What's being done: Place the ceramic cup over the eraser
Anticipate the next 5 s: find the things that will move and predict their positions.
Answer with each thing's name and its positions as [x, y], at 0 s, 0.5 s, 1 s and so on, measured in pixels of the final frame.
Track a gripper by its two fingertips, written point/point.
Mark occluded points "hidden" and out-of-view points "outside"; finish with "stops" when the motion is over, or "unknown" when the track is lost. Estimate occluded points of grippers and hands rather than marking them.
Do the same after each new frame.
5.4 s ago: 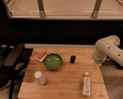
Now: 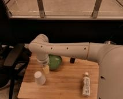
white ceramic cup: [40, 78] [40, 77] [40, 76] [40, 75] [40, 74] [40, 73] [40, 72] [40, 71] [40, 69] [40, 68] [40, 67]
robot's right gripper: [48, 75]/[43, 65] [45, 77]/[40, 68] [42, 79]/[37, 70] [42, 80]/[37, 71] [41, 82]/[35, 73] [41, 83]/[35, 74] [40, 83]/[35, 75] [38, 81]/[35, 76] [34, 77]/[33, 76] [36, 74]/[34, 71] [38, 69]/[36, 66]

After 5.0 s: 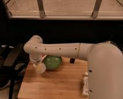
white ceramic cup: [40, 67] [44, 65] [48, 62] [52, 59] [56, 56] [60, 54] [64, 51] [68, 48] [71, 47] [72, 49] [72, 50]
robot's right gripper: [38, 69]/[36, 66] [41, 64]/[39, 61] [46, 58]/[44, 55] [53, 53]/[51, 49] [57, 50]/[55, 47] [60, 50]/[59, 46] [65, 49]/[63, 45] [68, 48]/[66, 44] [72, 49]/[71, 45] [71, 50]/[70, 46] [71, 50]/[70, 47]

